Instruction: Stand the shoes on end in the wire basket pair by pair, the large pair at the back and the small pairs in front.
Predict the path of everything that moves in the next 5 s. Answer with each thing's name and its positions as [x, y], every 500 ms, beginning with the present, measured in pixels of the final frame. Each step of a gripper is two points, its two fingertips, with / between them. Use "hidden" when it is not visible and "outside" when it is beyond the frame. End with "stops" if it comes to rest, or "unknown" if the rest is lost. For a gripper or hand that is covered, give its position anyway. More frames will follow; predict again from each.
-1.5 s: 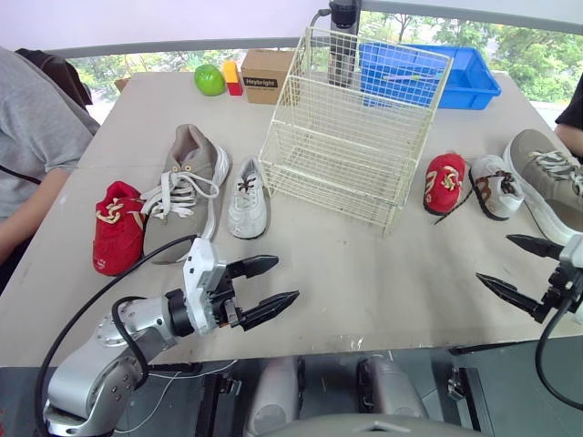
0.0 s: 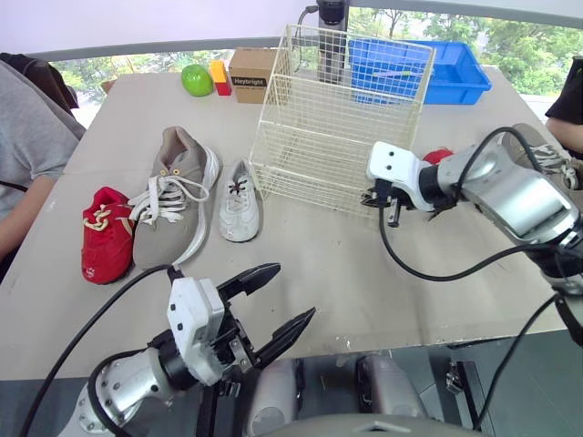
cream wire basket: [340, 123] [345, 128] [350, 134] [355, 139] [358, 139] [357, 139] [347, 139] stops
large taupe sneaker: [542, 181] [546, 182] [549, 184] [553, 185] [555, 187] [553, 187] [544, 181] [540, 180] [510, 155] [462, 114] [414, 73]
large taupe sneaker: [176, 198] [179, 198] [181, 197] [184, 196] [187, 194] [187, 194] [178, 199] [176, 200] stops
small red shoe: [108, 235] [111, 233] [114, 231] [117, 229] [120, 227] [120, 228] [112, 235] [109, 236] stops
small white shoe with brown trim: [486, 182] [489, 183] [492, 185] [496, 186] [498, 187] [498, 187] [489, 183] [486, 182] [487, 182] [490, 183] [493, 183]
left gripper: [281, 266]/[316, 309] [280, 255]/[315, 296] [280, 245]/[313, 284] [280, 234]/[312, 271] [297, 230]/[326, 267] [336, 220]/[360, 259] [356, 218]/[376, 259] [357, 215]/[381, 257] [325, 165]/[348, 197] [270, 82]/[290, 98] [215, 0]/[231, 0]
right gripper: [363, 195]/[361, 202] [374, 201]/[372, 208] [385, 208]/[384, 215] [396, 214]/[395, 221] [430, 136]/[414, 172] [489, 43]/[446, 86] outside outside outside outside [532, 66]/[531, 73]

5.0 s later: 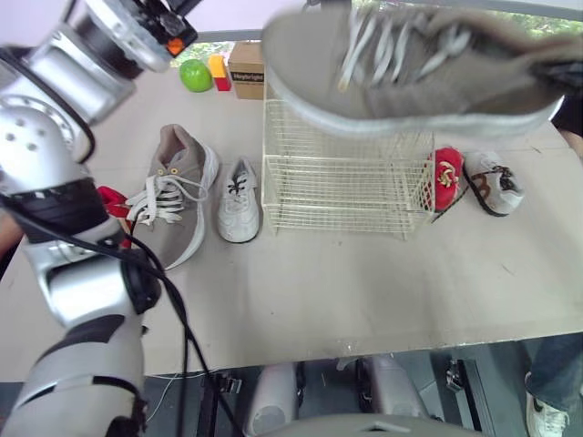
large taupe sneaker: [414, 73] [385, 73] [357, 73] [349, 61] [348, 49] [349, 54] [351, 56] [349, 59] [375, 39] [409, 14] [406, 56]
left gripper: [215, 0]/[231, 0] [261, 26]/[273, 29] [308, 53]/[315, 58] [318, 46]/[325, 51] [320, 35]/[326, 39] [321, 41]/[328, 45] [329, 45]/[336, 49] [328, 49]/[334, 53] [314, 96]/[330, 107] [298, 152]/[325, 173] [283, 168]/[313, 189]
right gripper: [532, 66]/[531, 73] [527, 73]/[509, 95] [523, 80]/[486, 117] [461, 56]/[429, 77] [400, 32]/[372, 33] [396, 32]/[357, 31] [381, 28]/[353, 31] [372, 40]/[361, 54] outside outside [428, 55]/[420, 61]

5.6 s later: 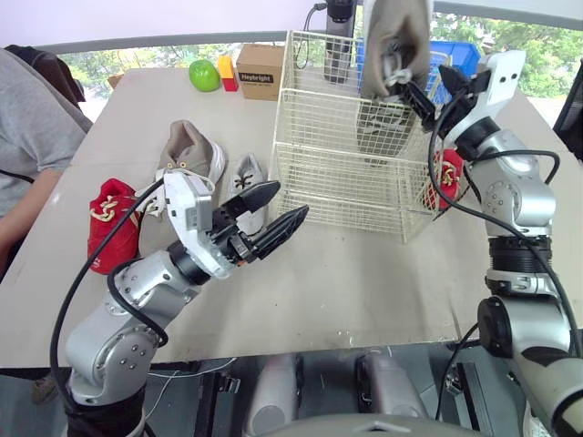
cream wire basket: [359, 136] [352, 139] [349, 139] [347, 137] [347, 137] [347, 137] [348, 137] [347, 137] [347, 137] [343, 137] [333, 137]
large taupe sneaker: [392, 71] [378, 84] [372, 86] [368, 80] [368, 74] [379, 72] [388, 72] [386, 75] [384, 78] [380, 81] [376, 83]
left gripper: [281, 183]/[309, 207] [253, 186]/[282, 204] [247, 188]/[277, 207] [261, 192]/[292, 215] [269, 194]/[300, 219] [271, 193]/[302, 218] [272, 192]/[302, 215] [266, 184]/[295, 205] [260, 177]/[288, 194] [236, 169]/[264, 181] [165, 172]/[187, 176]
right gripper: [440, 66]/[401, 80] [449, 82]/[408, 110] [428, 66]/[399, 89] [408, 50]/[393, 63] [401, 43]/[393, 55] [403, 43]/[393, 57] [410, 49]/[398, 65] [441, 79]/[419, 99] [472, 109]/[440, 133] [469, 148]/[437, 179] [407, 176]/[390, 223]

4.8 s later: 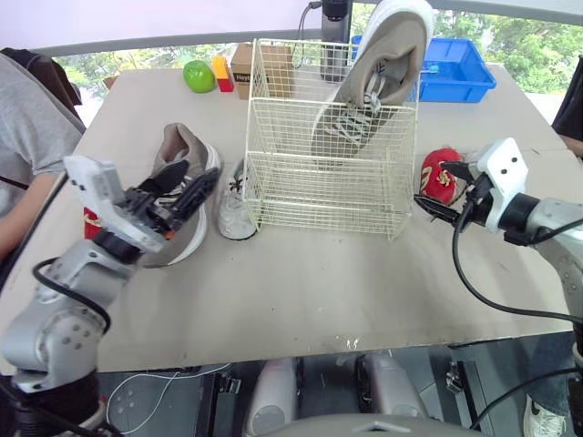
cream wire basket: [332, 137] [334, 137] [339, 138] [339, 138] [337, 137] [340, 138] [342, 139] [338, 142] [338, 143] [346, 144] [342, 146]
large taupe sneaker: [375, 83] [378, 83] [383, 83] [383, 83] [380, 82] [384, 83] [386, 83] [382, 85] [382, 86] [391, 88] [389, 88]
large taupe sneaker: [176, 196] [178, 194] [183, 196] [182, 192] [194, 152] [241, 68] [282, 11] [303, 60] [299, 71] [311, 71] [315, 73]
small red shoe: [108, 232] [109, 229] [113, 227] [113, 226] [111, 227] [116, 223] [119, 221] [117, 226] [117, 227] [125, 222] [124, 224]
left gripper: [189, 162]/[219, 168] [130, 187]/[139, 188] [158, 187]/[162, 190] [168, 184]/[170, 189] [159, 179]/[161, 185] outside outside [281, 69]/[287, 71] [271, 67]/[277, 68] [278, 88]/[301, 91] [270, 121]/[299, 129]
right gripper: [439, 164]/[414, 197] [358, 195]/[354, 262] [361, 201]/[352, 264] [360, 201]/[348, 262] [367, 188]/[351, 244] [390, 163]/[365, 213] [412, 144]/[378, 189] [429, 148]/[392, 190] [430, 150]/[392, 191] [431, 150]/[392, 190] [441, 155]/[404, 191]

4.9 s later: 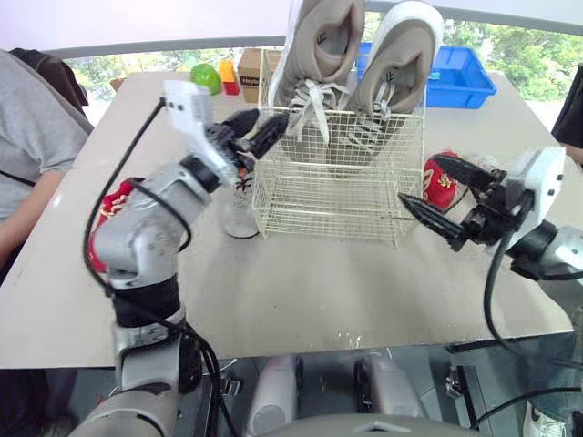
small white shoe with brown trim: [493, 186] [498, 188] [491, 185] [489, 184] [488, 183] [488, 183] [489, 183] [489, 183] [493, 185] [489, 196] [369, 227]
left gripper: [259, 110]/[289, 114] [314, 167]/[338, 188] [318, 183]/[341, 209] [295, 183]/[320, 211] [288, 178]/[317, 204] [298, 186]/[324, 213] [310, 197]/[333, 227] [321, 207]/[342, 241] [332, 218]/[347, 261] [331, 186]/[341, 218] [333, 172]/[335, 194]
right gripper: [433, 157]/[398, 194] [474, 146]/[430, 178] [465, 88]/[419, 113] [428, 74]/[409, 88] [406, 70]/[397, 83] [455, 65]/[425, 87] [495, 92]/[459, 118] [499, 169]/[487, 184] [506, 197]/[502, 206] [537, 200]/[534, 214] [435, 202]/[434, 220]

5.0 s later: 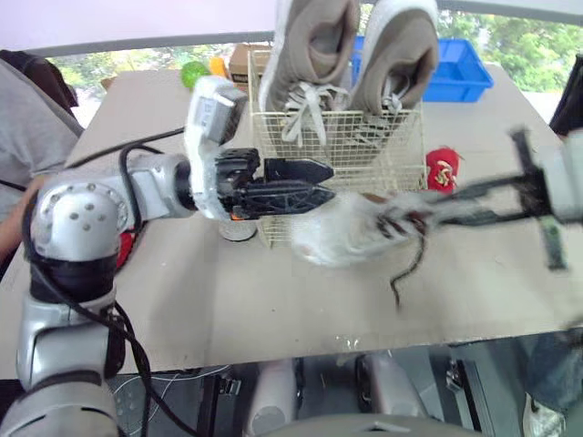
large taupe sneaker: [307, 73] [313, 73] [308, 73] [309, 72] [310, 72] [311, 72] [308, 73] [309, 73] [314, 73] [319, 74] [321, 75]
small white shoe with brown trim: [369, 227] [337, 233] [339, 157] [335, 155] [331, 153] [330, 151] [364, 100] [402, 75] [391, 111] [372, 148] [372, 150]
left gripper: [333, 172]/[335, 194] [326, 216]/[332, 229] [321, 158]/[329, 165] [319, 157]/[325, 163] [317, 156]/[322, 162] [316, 155]/[320, 160] [291, 164]/[304, 172] [285, 198]/[302, 222] [281, 212]/[299, 241] [273, 222]/[292, 255] [260, 223]/[281, 254]
right gripper: [435, 202]/[434, 220] [374, 195]/[385, 215] [373, 152]/[361, 186] [367, 153]/[357, 176] [361, 154]/[354, 166] [357, 154]/[353, 162] [392, 106]/[388, 115] [427, 84]/[423, 93] [416, 115]/[411, 124] [396, 147]/[392, 157] [397, 141]/[390, 162]

